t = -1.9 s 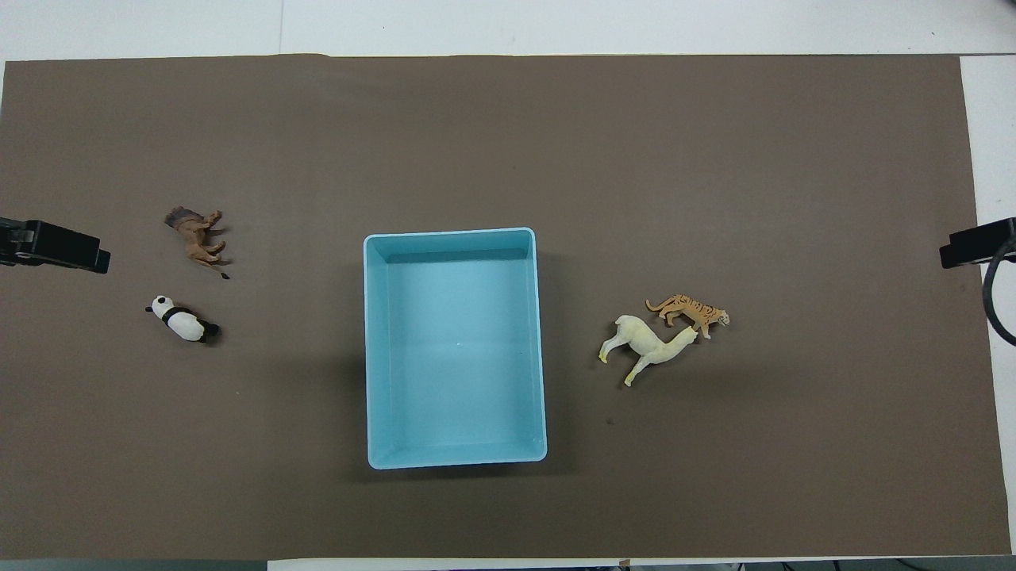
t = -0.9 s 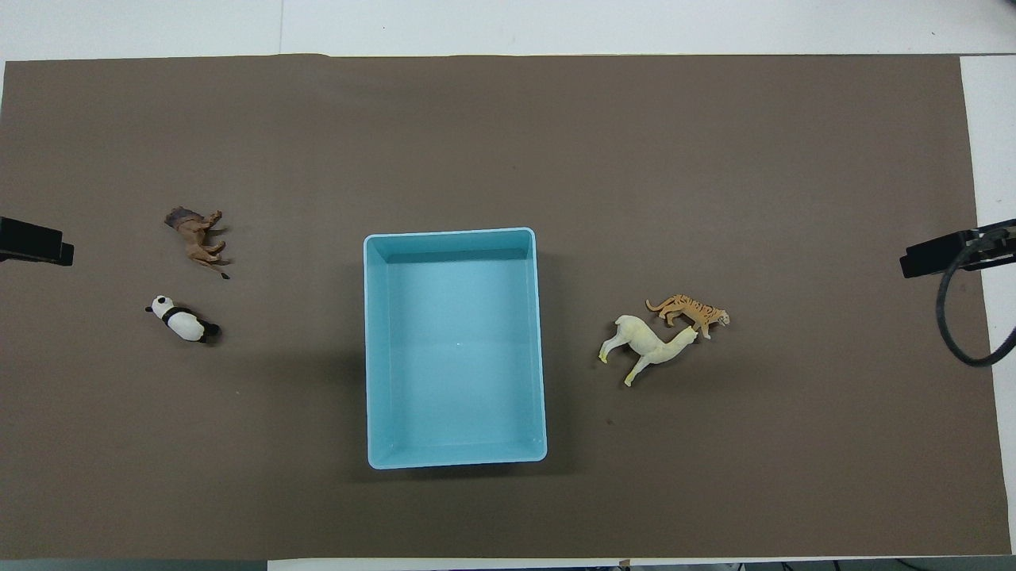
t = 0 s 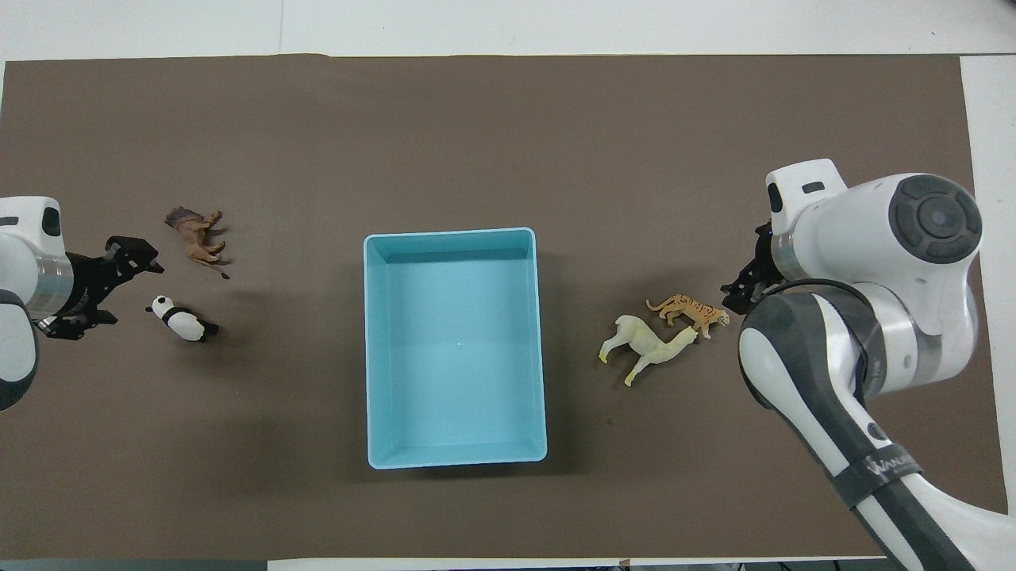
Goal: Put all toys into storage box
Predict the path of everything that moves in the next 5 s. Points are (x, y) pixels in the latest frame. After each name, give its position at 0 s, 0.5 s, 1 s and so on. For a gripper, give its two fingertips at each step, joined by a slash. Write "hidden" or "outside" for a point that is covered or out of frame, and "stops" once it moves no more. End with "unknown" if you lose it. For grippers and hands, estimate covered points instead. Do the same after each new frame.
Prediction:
black and white toy panda: (183, 322) (183, 322) (183, 322) (181, 321) (164, 291) (302, 285) (414, 340) (431, 354) stops
orange toy tiger: (691, 312) (691, 312) (691, 312) (691, 312) (691, 312) (691, 312) (691, 311) (695, 304) (700, 296) (613, 283) (522, 285)
robot's left gripper: (152, 267)/(108, 314) (168, 277)/(133, 324) (179, 290)/(145, 336) (176, 306)/(162, 325) (150, 272)/(134, 291) (293, 253)/(275, 274) (416, 318)/(396, 341) (334, 264)/(284, 312) (172, 219)/(112, 247) (171, 206)/(116, 226) (177, 196)/(151, 243)
robot's right gripper: (761, 235)/(729, 288) (721, 257)/(708, 313) (728, 269)/(720, 326) (724, 278)/(717, 332) (722, 281)/(715, 330) (721, 284)/(714, 331) (725, 291)/(719, 325) (723, 298)/(720, 318) (728, 294)/(725, 309) (717, 255)/(704, 268) (532, 329)/(514, 335)

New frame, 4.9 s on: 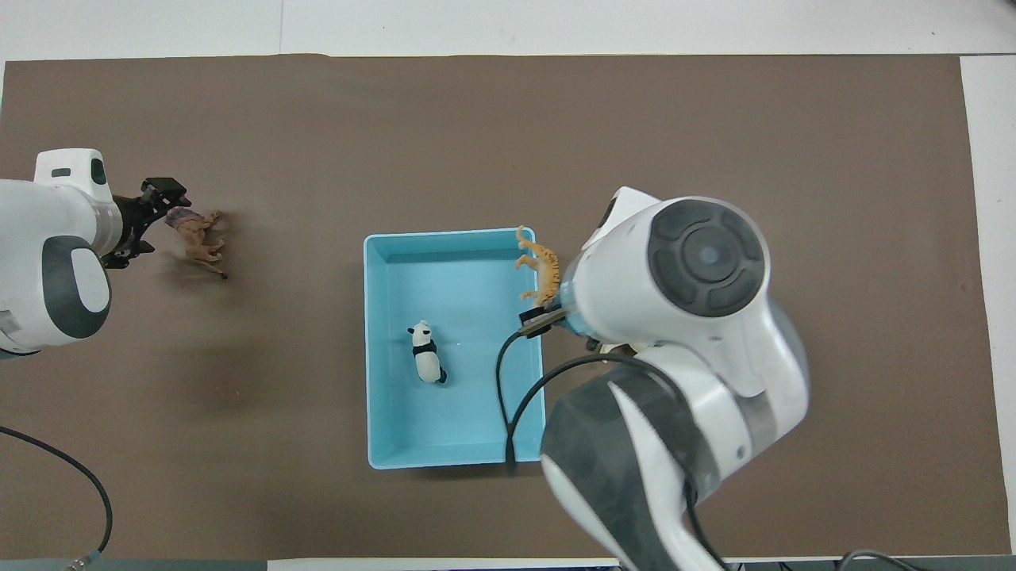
brown toy lion: (197, 236) (197, 236) (203, 235) (245, 225) (309, 236) (427, 301) (453, 305) stops
orange toy tiger: (541, 273) (456, 328) (470, 339) (470, 339) (470, 339) (473, 343) (478, 348) stops
robot's left gripper: (180, 200)/(147, 243) (185, 195)/(167, 245) (186, 207)/(177, 233) (167, 168)/(157, 191) (317, 199)/(300, 223) (415, 278)/(396, 300) (362, 240)/(315, 292) (138, 216)/(61, 259) (90, 284)/(1, 286) (112, 289)/(25, 286) (116, 289)/(30, 286)
robot's right gripper: (572, 307)/(555, 313) (462, 374)/(440, 378) (606, 269)/(537, 289) (664, 225)/(635, 281) (659, 243)/(673, 301) (642, 281)/(665, 333) (663, 288)/(683, 340) (664, 304)/(682, 351) (664, 304)/(683, 353) (664, 307)/(685, 359) (668, 322)/(675, 343)

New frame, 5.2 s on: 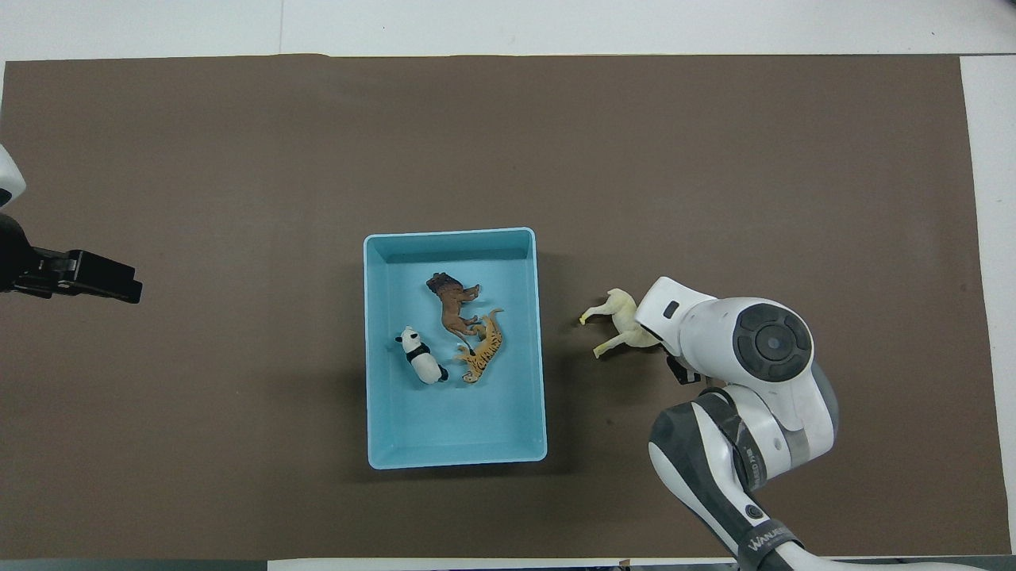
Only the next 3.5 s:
brown toy lion: (454, 303) (454, 303) (454, 303) (427, 282) stops
cream toy llama: (632, 324) (617, 276) (483, 324) hidden (506, 365) stops
robot's left gripper: (130, 291)/(48, 288) (147, 300)/(67, 296) (146, 303)/(66, 300) (145, 297)/(65, 293) (143, 293)/(63, 290) stops
robot's right gripper: (661, 324)/(664, 340) (655, 292)/(650, 310) (511, 362)/(499, 378) (543, 308)/(496, 360) (804, 241)/(728, 277) (996, 248)/(906, 264) (983, 260)/(898, 272) (987, 263)/(902, 274)

